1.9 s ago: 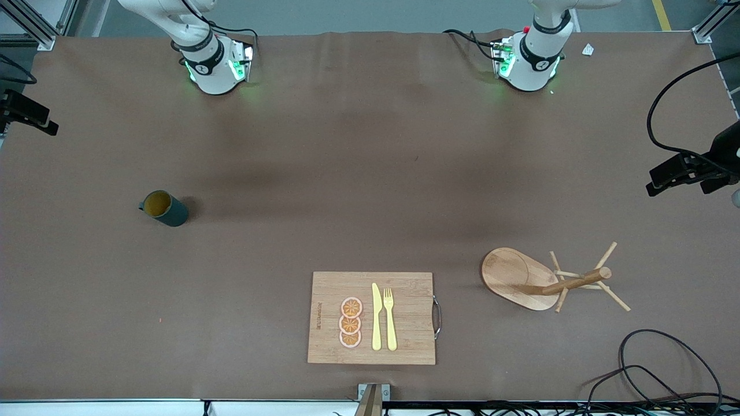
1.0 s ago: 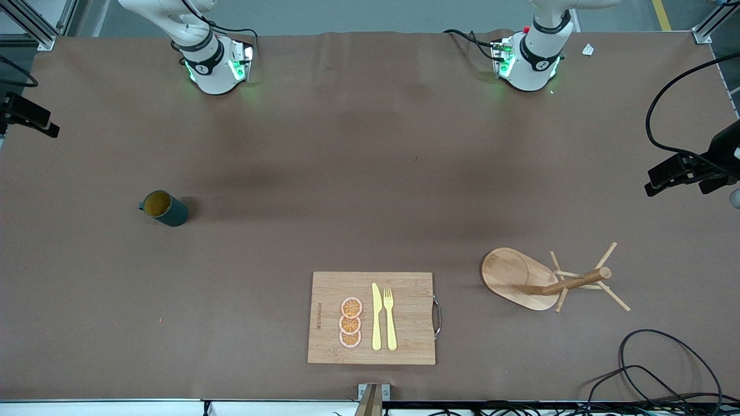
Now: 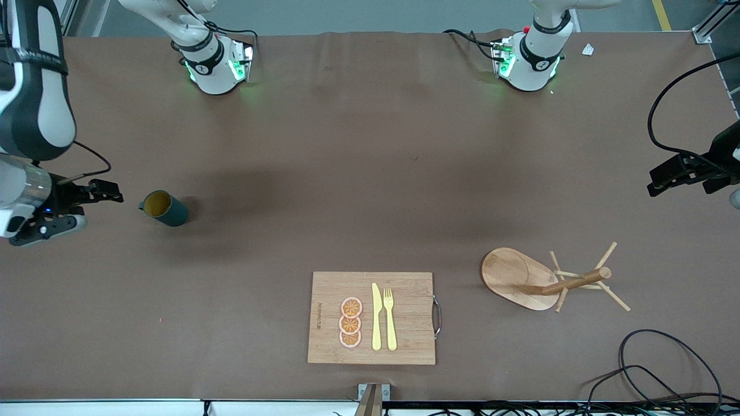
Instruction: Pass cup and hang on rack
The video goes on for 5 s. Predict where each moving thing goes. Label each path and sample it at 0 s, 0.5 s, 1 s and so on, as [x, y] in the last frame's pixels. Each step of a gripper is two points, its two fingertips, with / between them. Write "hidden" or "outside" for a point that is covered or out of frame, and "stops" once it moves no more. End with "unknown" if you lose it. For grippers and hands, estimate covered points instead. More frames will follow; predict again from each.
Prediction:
dark teal cup: [165, 208] [165, 208] [166, 209] [175, 209] [224, 205] [287, 199] [348, 194] [369, 192] stops
robot's left gripper: [651, 193]/[702, 190] [649, 193]/[701, 190] [645, 192]/[696, 190] [645, 192]/[696, 190] [646, 192]/[697, 190] [647, 193]/[698, 190] [647, 193]/[698, 190] [648, 192]/[699, 190] [643, 190]/[693, 188] [642, 186]/[692, 184] [622, 196]/[664, 180]
robot's right gripper: [83, 211]/[120, 199] [117, 217]/[145, 200] [139, 221]/[158, 208] [159, 218]/[160, 217] [203, 214]/[204, 214] [270, 204]/[272, 203] [337, 200]/[338, 199] [357, 198]/[359, 198] [363, 194]/[364, 193] [353, 198]/[372, 193] [272, 205]/[309, 203]

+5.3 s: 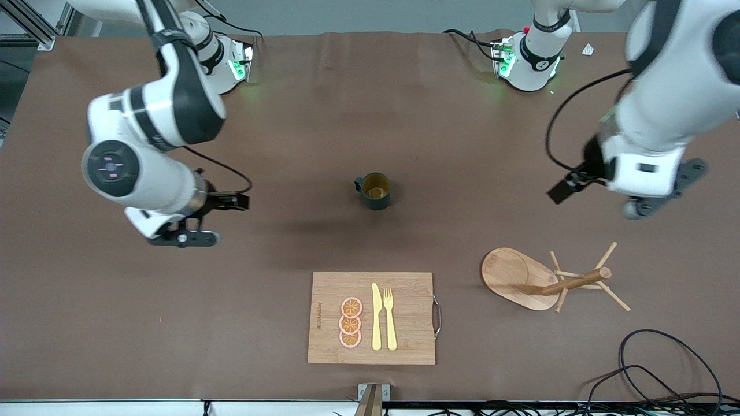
dark teal cup: [375, 191] [375, 191] [375, 191] [375, 191] [375, 191] [375, 192] [375, 195] [376, 199] [378, 210] [395, 236] [422, 253]
robot's left gripper: [553, 199]/[588, 173] [460, 197]/[489, 167] [388, 198]/[412, 172] [360, 189]/[382, 166] [356, 191]/[377, 171] [353, 200]/[373, 180] [353, 201]/[369, 185] [361, 200]/[368, 193] [361, 207]/[365, 202] [361, 230]/[365, 224] [362, 242]/[365, 235]
robot's right gripper: [201, 205]/[240, 206] [97, 197]/[138, 199] [57, 187]/[99, 190] [39, 187]/[83, 190] [41, 182]/[85, 184] [43, 182]/[87, 184] [30, 159]/[76, 160] [22, 142]/[69, 143] [19, 130]/[66, 132] [16, 126]/[63, 127] [10, 124]/[59, 123]

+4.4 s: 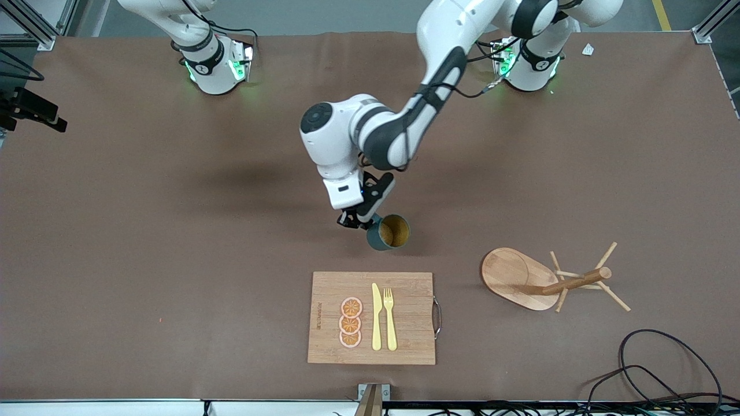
dark teal cup: [388, 232] [416, 249] [443, 267] [478, 266] [522, 259] [546, 259] [558, 263] [560, 267] [556, 272] stops
robot's left gripper: [364, 227]/[368, 221] [361, 241]/[365, 234] [391, 253]/[393, 244] [456, 249]/[457, 242] [512, 240]/[511, 233] [538, 239]/[537, 233] [552, 244]/[551, 238] [556, 247]/[554, 241] [559, 252]/[555, 238] [593, 256]/[591, 232] [629, 229]/[657, 215]
robot's right gripper: [17, 126]/[64, 128] [11, 124]/[60, 124] [9, 122]/[59, 121] [8, 119]/[57, 120] [0, 118]/[50, 119] [2, 119]/[52, 120] [5, 121]/[55, 122] [9, 124]/[58, 124] stops

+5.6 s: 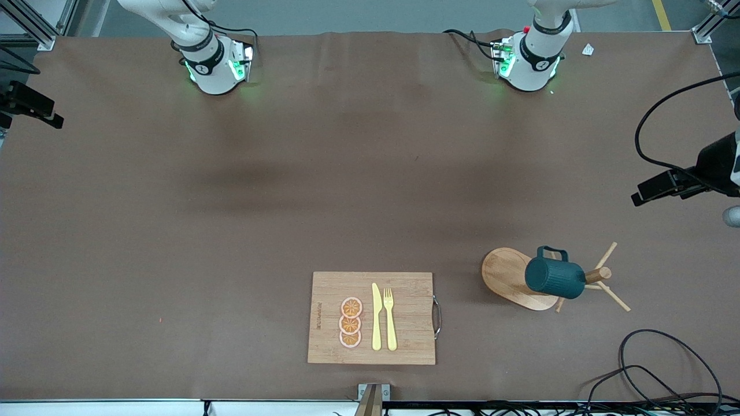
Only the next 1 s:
robot's left gripper: [635, 202]/[678, 195] [617, 192]/[665, 190] [640, 193]/[693, 191]

